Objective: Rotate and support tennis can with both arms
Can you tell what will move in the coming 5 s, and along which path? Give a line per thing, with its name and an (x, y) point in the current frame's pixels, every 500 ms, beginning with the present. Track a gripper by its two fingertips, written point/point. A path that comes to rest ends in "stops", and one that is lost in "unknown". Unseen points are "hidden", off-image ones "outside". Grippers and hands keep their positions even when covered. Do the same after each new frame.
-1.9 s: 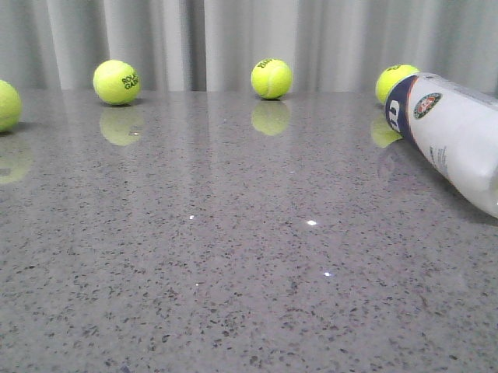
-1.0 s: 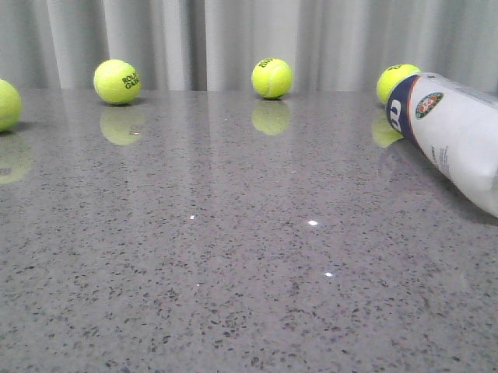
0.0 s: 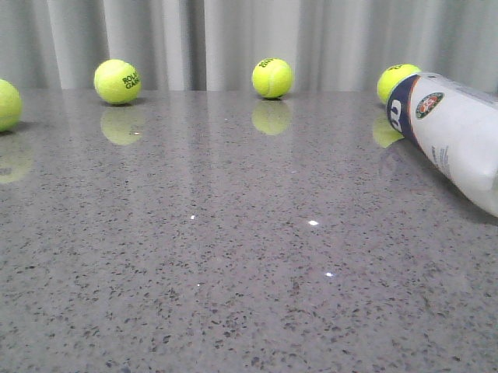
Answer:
white Wilson tennis ball can: (459, 134) (459, 134) (456, 134) (451, 124) (365, 80) (292, 126) (278, 137) (277, 136) stops
robot's right gripper: outside outside (438, 109)/outside (421, 118)/(478, 128) (344, 74)/(371, 64) (280, 149)/(274, 120) (277, 153)/(271, 123) (281, 157)/(272, 121) (291, 100)/(282, 63) outside outside

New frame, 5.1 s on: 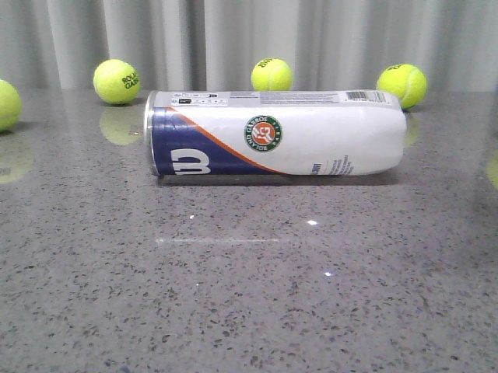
white Wilson tennis ball can: (275, 133) (273, 131) (272, 129) (274, 131) (273, 131) (272, 127) (274, 131) (286, 113) (289, 9) (216, 0) (196, 7)
robot's left gripper: outside outside outside outside outside (77, 123)/(105, 74) (186, 129)/(208, 81) (220, 79)/(222, 73) outside outside outside

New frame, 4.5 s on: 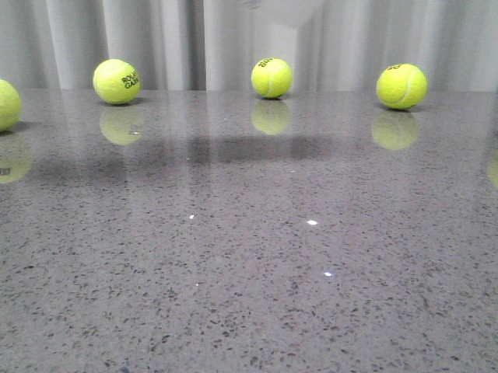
white Wilson tennis ball can: (216, 0) (196, 7) (176, 14) (162, 25) (174, 46) (208, 52) (227, 51) stops

